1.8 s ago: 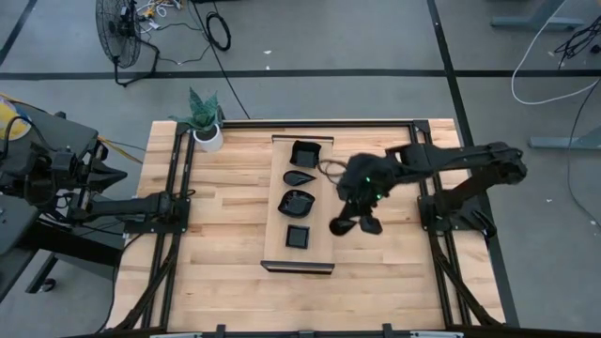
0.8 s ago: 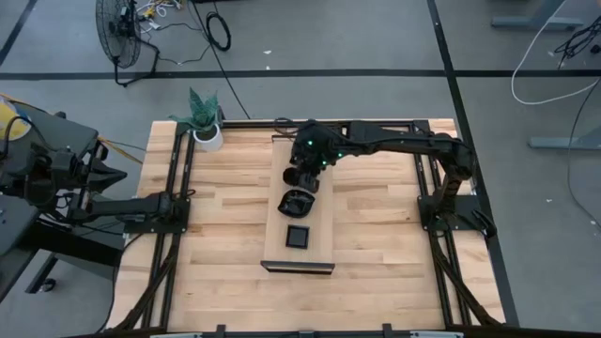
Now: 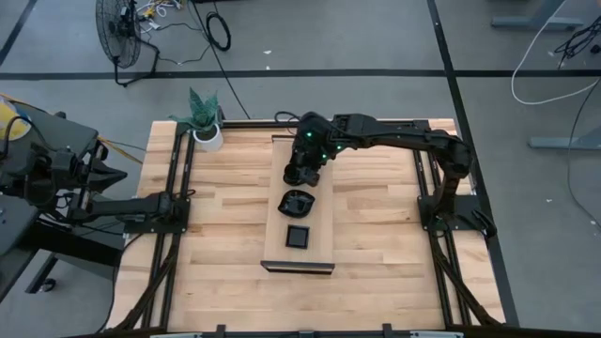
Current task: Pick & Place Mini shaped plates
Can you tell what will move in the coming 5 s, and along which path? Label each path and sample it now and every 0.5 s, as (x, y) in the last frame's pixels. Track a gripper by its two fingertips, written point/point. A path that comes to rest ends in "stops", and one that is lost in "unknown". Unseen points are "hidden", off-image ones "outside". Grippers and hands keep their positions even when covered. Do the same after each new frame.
robot's right gripper: (300, 166)/(300, 166) (301, 167)/(301, 167) (300, 169)/(300, 169) (299, 170)/(300, 168) (297, 171)/(299, 165) (288, 169)/(288, 167) (308, 167)/(308, 167) (346, 185)/(346, 184) (360, 199)/(360, 199) (366, 201)/(366, 201) (369, 202)/(369, 202)

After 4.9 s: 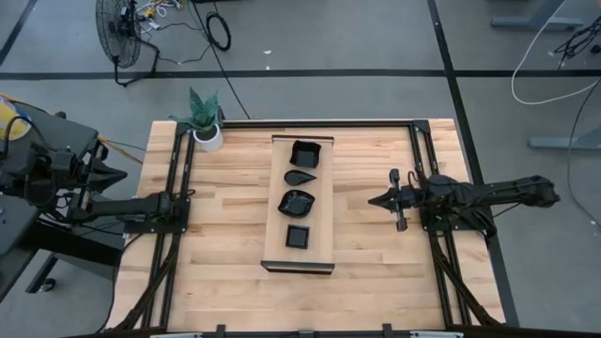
robot's left gripper: (127, 174)/(127, 176) (127, 174)/(127, 176) (127, 174)/(127, 176) (127, 174)/(127, 176) (127, 174)/(127, 176) (127, 174)/(127, 176) (127, 174)/(126, 175) (140, 169)/(140, 170) (183, 176)/(183, 177) (209, 184)/(209, 185) (224, 187)/(224, 188)

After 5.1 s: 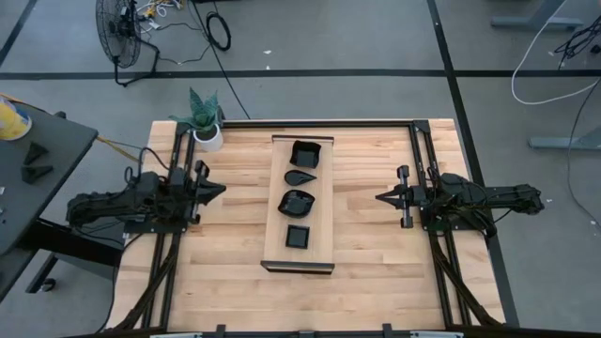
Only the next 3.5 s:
robot's left gripper: (225, 187)/(225, 188) (225, 183)/(225, 184) (226, 183)/(226, 184) (232, 191)/(232, 192) (234, 198)/(234, 199) stops

